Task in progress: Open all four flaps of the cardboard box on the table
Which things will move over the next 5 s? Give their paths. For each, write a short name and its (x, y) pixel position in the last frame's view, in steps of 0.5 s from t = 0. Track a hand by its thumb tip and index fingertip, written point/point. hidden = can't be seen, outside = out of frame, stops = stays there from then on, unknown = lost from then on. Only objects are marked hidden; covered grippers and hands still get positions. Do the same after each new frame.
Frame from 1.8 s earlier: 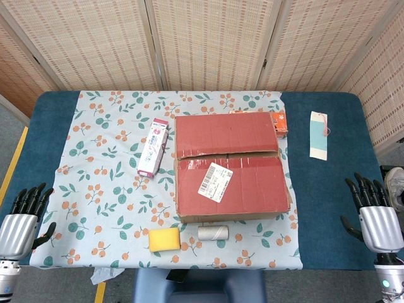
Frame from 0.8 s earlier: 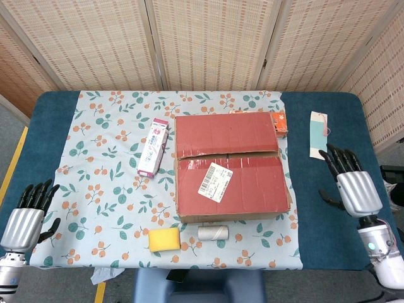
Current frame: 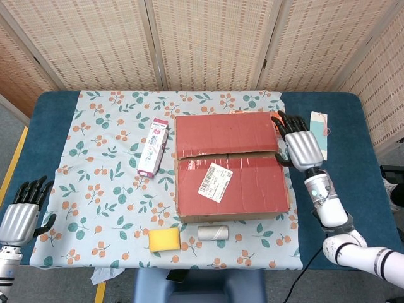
red and brown cardboard box: (231, 167) (231, 167) (231, 167) (229, 154) (229, 154) (230, 166) stops
left robot hand: (54, 215)/(53, 181) (54, 215)/(52, 181) (54, 213)/(52, 180) (46, 210)/(42, 177) (40, 210)/(34, 175) (39, 211)/(33, 176) (41, 212)/(35, 177) (44, 212)/(39, 177) stops
right robot hand: (276, 155)/(272, 117) (266, 153)/(260, 114) (263, 133)/(259, 89) (264, 102)/(265, 60) (261, 89)/(262, 49) (265, 115)/(261, 75) (275, 148)/(271, 114) (270, 164)/(269, 142) (271, 168)/(266, 152) (275, 172)/(269, 155) (287, 187)/(281, 162)

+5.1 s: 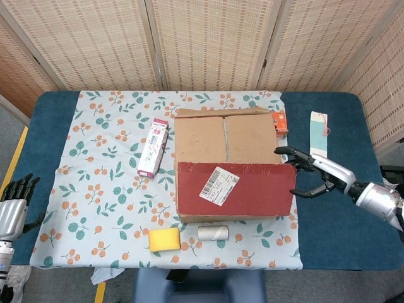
red and brown cardboard box: (232, 167) (234, 179) (235, 188) (231, 178) (231, 182) stops
left robot hand: (44, 211)/(39, 177) (46, 212)/(41, 179) (46, 212)/(41, 179) (46, 212)/(41, 179) (46, 211)/(41, 178) (46, 210)/(41, 177) (46, 211)/(41, 177) (44, 211)/(38, 177) (41, 211)/(34, 176) (38, 208)/(33, 175) (35, 205)/(34, 175)
right robot hand: (290, 191)/(284, 163) (303, 242)/(290, 208) (308, 254)/(294, 216) (320, 265)/(313, 230) (302, 230)/(292, 208) (272, 200)/(268, 185) (244, 184)/(247, 174) (224, 183)/(232, 172) (217, 187)/(226, 171) (219, 186)/(228, 173) (226, 182)/(235, 169)

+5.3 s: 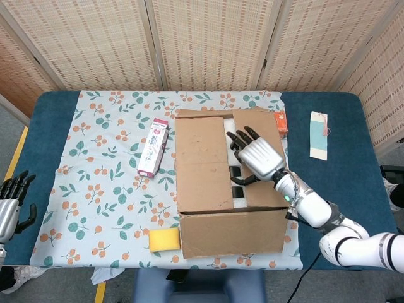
red and brown cardboard box: (232, 183) (232, 182) (247, 178) (235, 182) stops
left robot hand: (33, 205)/(35, 175) (35, 206)/(37, 177) (45, 210)/(49, 181) (50, 211)/(59, 188) (66, 204)/(79, 184) (104, 178)/(122, 162) (136, 160)/(158, 146) (144, 154)/(164, 146) (150, 156)/(170, 148) (180, 160)/(195, 159) (206, 161)/(213, 163)
right robot hand: (231, 179)/(241, 162) (267, 177)/(280, 158) (322, 200)/(335, 184) (321, 206)/(328, 186) (336, 200)/(346, 175) (357, 196)/(369, 172) (375, 194)/(388, 169) (377, 193)/(391, 169) (376, 192)/(391, 169) (381, 192)/(395, 169) (389, 193)/(400, 171)

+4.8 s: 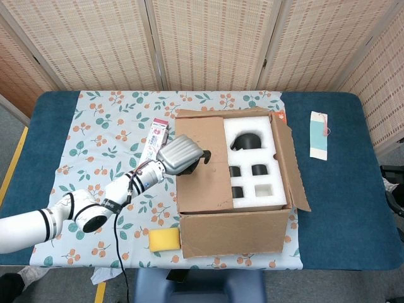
red and brown cardboard box: (235, 182) (235, 182) (235, 182) (235, 182) (234, 182) (233, 182) (233, 181) (232, 180) (229, 180) stops
left robot hand: (198, 160)/(205, 163) (219, 162)/(224, 163) (226, 163)/(230, 163) (229, 166)/(231, 167) (223, 163)/(227, 162) (219, 154)/(225, 150) (208, 145)/(214, 135) (187, 136)/(193, 121) (145, 127)/(150, 109) (101, 139)/(109, 115) (58, 178)/(70, 148)
right robot hand: (386, 193)/(399, 170) (392, 194)/(403, 172) (398, 195)/(403, 174) (396, 197)/(403, 174) (395, 198)/(403, 175) (391, 199)/(403, 175) (387, 201)/(399, 175) (380, 201)/(392, 174) (374, 200)/(385, 173) (368, 199)/(378, 172) (354, 197)/(364, 168)

